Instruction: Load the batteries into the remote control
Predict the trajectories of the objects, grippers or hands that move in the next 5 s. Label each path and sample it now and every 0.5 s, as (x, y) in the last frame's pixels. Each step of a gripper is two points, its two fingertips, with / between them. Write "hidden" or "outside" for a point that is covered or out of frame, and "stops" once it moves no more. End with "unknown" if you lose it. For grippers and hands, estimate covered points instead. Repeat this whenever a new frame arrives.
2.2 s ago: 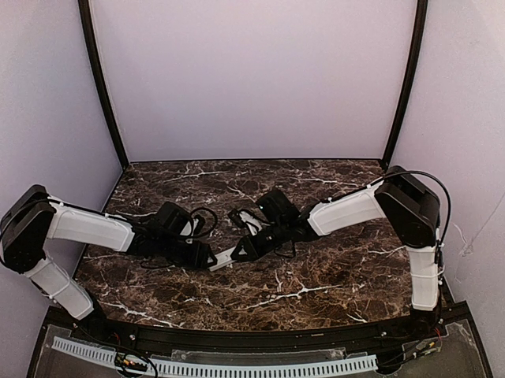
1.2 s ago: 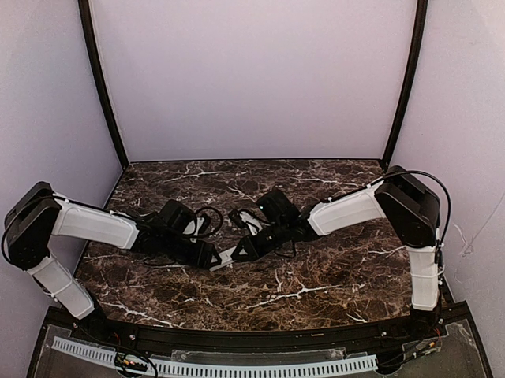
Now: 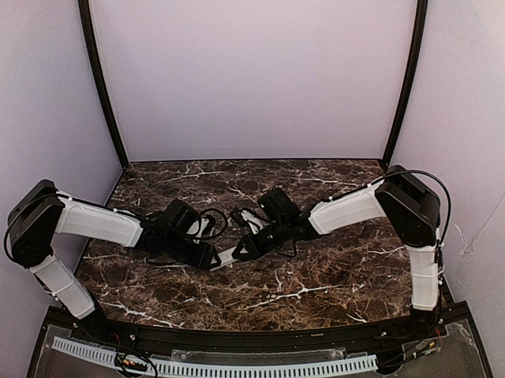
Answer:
robot's left gripper: (205, 259)/(219, 262) (207, 258)/(219, 262) (205, 255)/(220, 260) (204, 252)/(221, 257) (197, 240)/(211, 244) (202, 241)/(215, 245) (208, 246)/(219, 251) (211, 248)/(222, 253) (197, 236)/(212, 239) (185, 257)/(201, 255) (193, 259)/(206, 257)
robot's right gripper: (234, 255)/(237, 254) (234, 256)/(237, 254) (234, 256)/(237, 255) (234, 256)/(237, 255) (234, 256)/(237, 255) (234, 255)/(237, 254) (235, 254)/(237, 253) (235, 254)/(237, 253) (235, 254)/(237, 253) (249, 221)/(256, 219) (257, 238)/(262, 237)

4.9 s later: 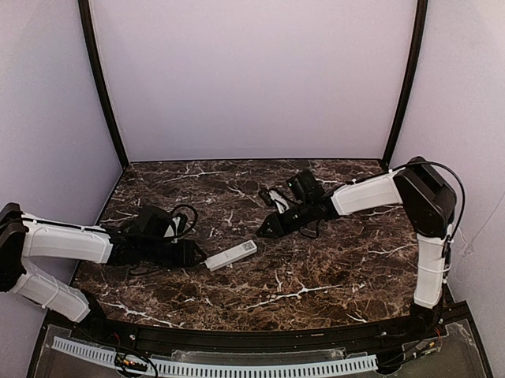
robot's left gripper: (192, 259)/(206, 257) (195, 259)/(208, 257) (194, 260)/(207, 257) (192, 261)/(204, 259) (198, 256)/(209, 255) stops
robot's right gripper: (258, 234)/(263, 233) (253, 248)/(257, 246) (250, 252)/(254, 251) (249, 254)/(254, 254) stops

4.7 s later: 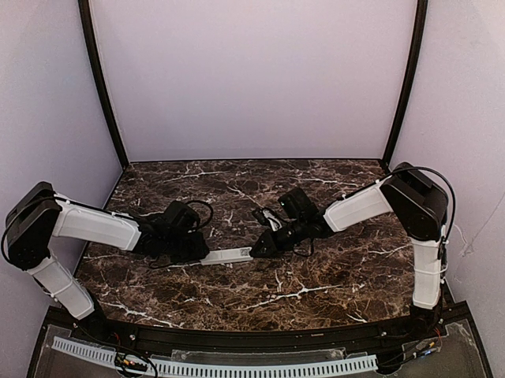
robot's left gripper: (202, 256)/(210, 254) (201, 255)/(213, 253) (200, 258)/(215, 256) (197, 258)/(211, 257) (199, 258)/(209, 257) (200, 256)/(208, 256) (202, 255)/(208, 255) (202, 256)/(208, 255) (201, 257)/(209, 256) (197, 262)/(210, 261) (188, 257)/(203, 256)
robot's right gripper: (250, 255)/(253, 255) (249, 259)/(254, 258) (247, 260)/(254, 259) (248, 259)/(255, 258) (248, 259)/(255, 258) (250, 257)/(256, 256) (251, 257)/(255, 257) (251, 257)/(255, 257) (250, 257)/(255, 256) (250, 255)/(257, 254) (255, 252)/(264, 248)

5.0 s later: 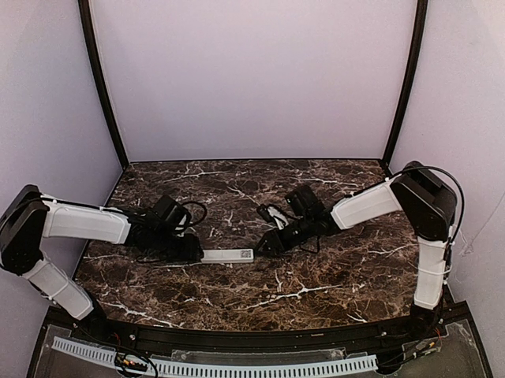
robot's left gripper: (188, 256)/(203, 255) (185, 243)/(197, 241) (196, 244)/(205, 242) (196, 252)/(207, 248) (200, 255)/(211, 251) (202, 255)/(212, 252) (201, 254)/(209, 251) (201, 252)/(207, 250) (199, 254)/(210, 251) (201, 252)/(208, 249) (203, 253)/(215, 249)
robot's right gripper: (256, 252)/(264, 248) (253, 249)/(260, 245) (249, 249)/(257, 245) (238, 251)/(243, 240) (234, 260)/(238, 246) (234, 264)/(236, 252) stops

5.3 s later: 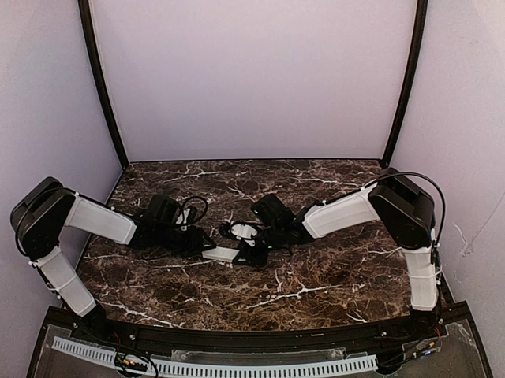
white remote control: (228, 255) (229, 255) (229, 255) (231, 256) (233, 257) (236, 256) (239, 258) (240, 259) (232, 268) (235, 269) (236, 270)
white battery cover: (213, 252) (214, 252) (214, 252) (216, 253) (218, 254) (221, 252) (225, 252) (226, 253) (217, 265) (220, 265) (222, 266)
robot's left gripper: (206, 251)/(216, 247) (206, 252)/(213, 249) (205, 251)/(211, 249) (205, 251)/(215, 247) (194, 250)/(204, 243) (190, 250)/(200, 243) (200, 253)/(206, 249) (196, 241)/(204, 239) (202, 249)/(210, 248) (203, 243)/(206, 244) (210, 253)/(212, 254)
robot's right gripper: (235, 263)/(237, 254) (235, 263)/(238, 254) (235, 263)/(238, 254) (236, 263)/(238, 254) (242, 266)/(244, 254) (244, 265)/(246, 253) (248, 264)/(251, 253) (249, 266)/(251, 254) (241, 276)/(243, 264) (244, 278)/(246, 267) (245, 278)/(247, 268)

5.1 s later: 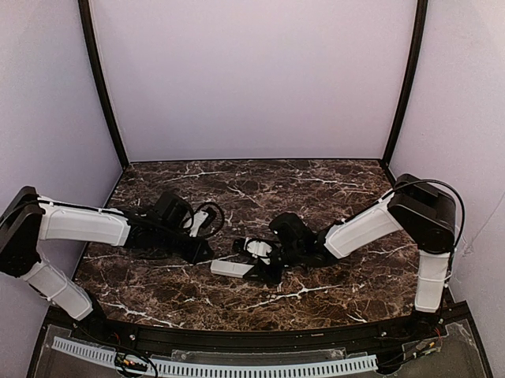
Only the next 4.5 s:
white remote control: (236, 270) (236, 270) (236, 270) (236, 270) (236, 270) (238, 267) (241, 264) (240, 244) stops
white battery cover: (222, 266) (222, 266) (222, 266) (222, 266) (222, 266) (223, 264) (226, 259) (226, 239) stops
robot's left gripper: (212, 255)/(213, 255) (216, 258)/(217, 259) (207, 262)/(226, 266) (215, 263)/(227, 262) (202, 256)/(218, 252) (194, 255)/(211, 250) (202, 254)/(215, 248) (209, 247)/(220, 239) (221, 242)/(226, 236) (231, 239)/(232, 237)
robot's right gripper: (245, 278)/(247, 268) (245, 278)/(248, 267) (245, 278)/(247, 267) (245, 277)/(248, 266) (244, 278)/(247, 266) (235, 273)/(238, 264) (243, 270)/(245, 260) (242, 252)/(246, 241) (243, 253)/(246, 241) (241, 250)/(244, 237)

